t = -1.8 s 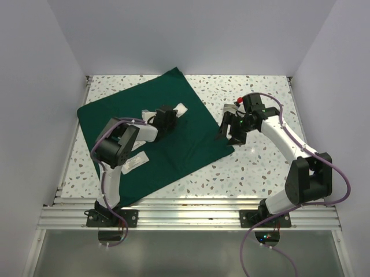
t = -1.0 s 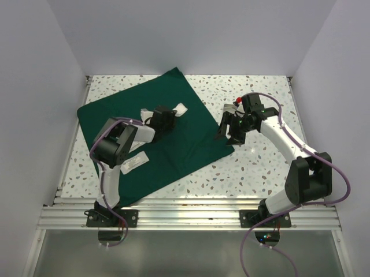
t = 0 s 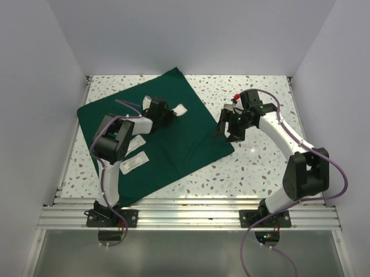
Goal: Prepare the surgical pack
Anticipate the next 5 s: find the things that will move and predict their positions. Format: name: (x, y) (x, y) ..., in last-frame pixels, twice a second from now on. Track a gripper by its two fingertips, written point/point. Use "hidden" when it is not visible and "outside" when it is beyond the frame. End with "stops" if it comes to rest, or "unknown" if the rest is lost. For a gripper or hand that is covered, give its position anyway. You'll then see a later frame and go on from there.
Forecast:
white gauze pad: (179, 110) (179, 134) (179, 152) (179, 155) (179, 158) (187, 147) (219, 106) (227, 106) (228, 110) stops
left gripper: (175, 112)/(176, 114) (175, 134)/(175, 136) (174, 151)/(173, 153) (173, 148)/(167, 152) (171, 146)/(162, 152) (169, 138)/(157, 145) (166, 130)/(157, 136) (162, 130)/(154, 135) (157, 129)/(149, 133) (152, 128)/(145, 132) (152, 128)/(144, 132)
right gripper: (216, 135)/(227, 141) (198, 141)/(210, 142) (184, 146)/(196, 144) (181, 152)/(189, 151) (177, 158)/(182, 158) (183, 147)/(185, 148) (215, 103)/(218, 105) (223, 102)/(226, 104) (224, 105)/(227, 107) stops

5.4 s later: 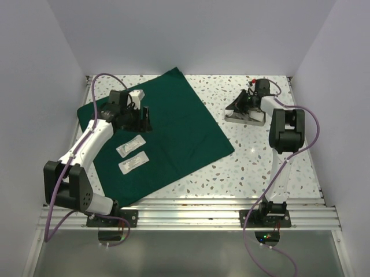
left gripper: (151, 129)/(144, 132) (150, 131)/(142, 134) (149, 132)/(140, 134) (146, 132)/(136, 136) (131, 136)/(119, 141) (124, 143)/(108, 151) (135, 149)/(119, 155) (153, 154)/(141, 158) (161, 157)/(151, 161) (158, 158)/(149, 161) (153, 156)/(146, 160)
right gripper: (225, 109)/(228, 110) (226, 108)/(231, 112) (228, 110)/(235, 117) (228, 110)/(236, 116) (214, 110)/(221, 115) (201, 123)/(209, 126) (195, 135)/(205, 137) (195, 136)/(206, 138) stops

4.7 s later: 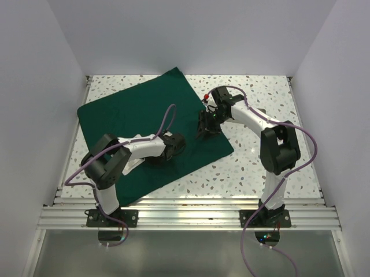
flat white sealed packet: (133, 163) (131, 162) (131, 159) (145, 150) (168, 142) (179, 139) (181, 135) (184, 131) (224, 116) (242, 111) (243, 113)
left gripper: (157, 158)/(148, 161) (150, 156)/(144, 158) (146, 152)/(143, 154) (154, 141)/(152, 142) (171, 132)/(169, 133) (178, 127)/(176, 129) (178, 122)/(176, 124) (179, 116)/(177, 118) (158, 123)/(152, 126) (146, 127)/(139, 130) (142, 126)/(134, 129)
right gripper: (197, 137)/(207, 138) (197, 137)/(207, 138) (197, 137)/(207, 138) (194, 134)/(204, 136) (188, 131)/(199, 132) (185, 129)/(194, 129) (184, 128)/(190, 128) (183, 126)/(185, 127) (224, 110)/(226, 113) (242, 108)/(244, 111) (240, 114)/(243, 117)

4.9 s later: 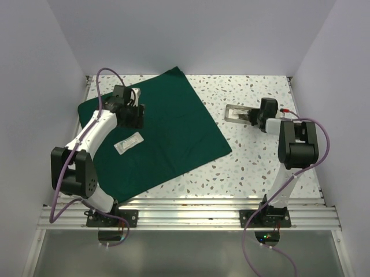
flat white sealed packet: (129, 143) (129, 143) (129, 143) (129, 143) (129, 143) (128, 140) (127, 137) hidden (127, 137) (128, 136) (131, 134)
left gripper: (143, 126)/(135, 129) (139, 127)/(128, 129) (137, 131)/(125, 131) (143, 140)/(132, 140) (148, 147)/(138, 146) (149, 150)/(139, 148) (151, 145)/(142, 143) (144, 137)/(135, 135) (127, 135)/(116, 137) (122, 137)/(109, 143) (123, 135)/(115, 141)
right gripper: (240, 114)/(242, 117) (243, 108)/(251, 120) (226, 116)/(240, 129) (200, 144)/(215, 147) (203, 153)/(218, 155) (205, 155)/(220, 156) (205, 155)/(219, 157) (205, 156)/(219, 158) (204, 157)/(218, 158) stops

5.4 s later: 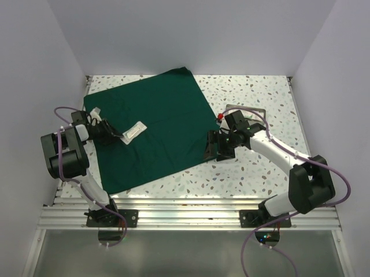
flat white sealed packet: (134, 133) (134, 133) (135, 132) (137, 132) (139, 136) (140, 141) (141, 143) (146, 147) (153, 151) (161, 155) (176, 130)
left gripper: (124, 136)/(120, 138) (124, 136)/(122, 138) (125, 135)/(123, 137) (126, 135)/(125, 137) (131, 139)/(130, 140) (136, 143)/(136, 145) (137, 142)/(136, 144) (142, 143)/(142, 145) (153, 148)/(152, 150) (162, 151)/(161, 154) (158, 138)/(152, 143)
right gripper: (204, 159)/(217, 160) (204, 159)/(217, 160) (203, 158)/(216, 160) (202, 158)/(216, 160) (186, 150)/(200, 156) (167, 140)/(181, 151) (147, 141)/(160, 153) (147, 137)/(162, 144) (154, 143)/(165, 148) (162, 149)/(166, 152) (175, 128)/(178, 130)

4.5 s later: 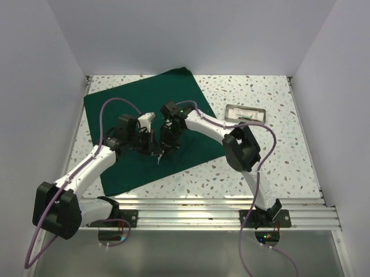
flat white sealed packet: (161, 155) (177, 129) (219, 114) (247, 113) (247, 114) (245, 114) (244, 114) stops
left gripper: (162, 151)/(161, 154) (158, 137)/(152, 143) (151, 137)/(143, 143) (148, 143)/(141, 148) (149, 145)/(142, 149) (150, 144)/(142, 148) (150, 144)/(142, 148) (151, 143)/(143, 147) (146, 143)/(138, 147) (132, 141)/(122, 144) (126, 139)/(116, 143)
right gripper: (162, 149)/(165, 152) (176, 127)/(178, 130) (216, 112)/(218, 117) (246, 110)/(248, 114) (249, 113)/(252, 115) (247, 114)/(250, 116) (243, 114)/(247, 118) (238, 114)/(244, 120) (238, 113)/(244, 122) (242, 115)/(248, 121) (241, 119)/(246, 125)

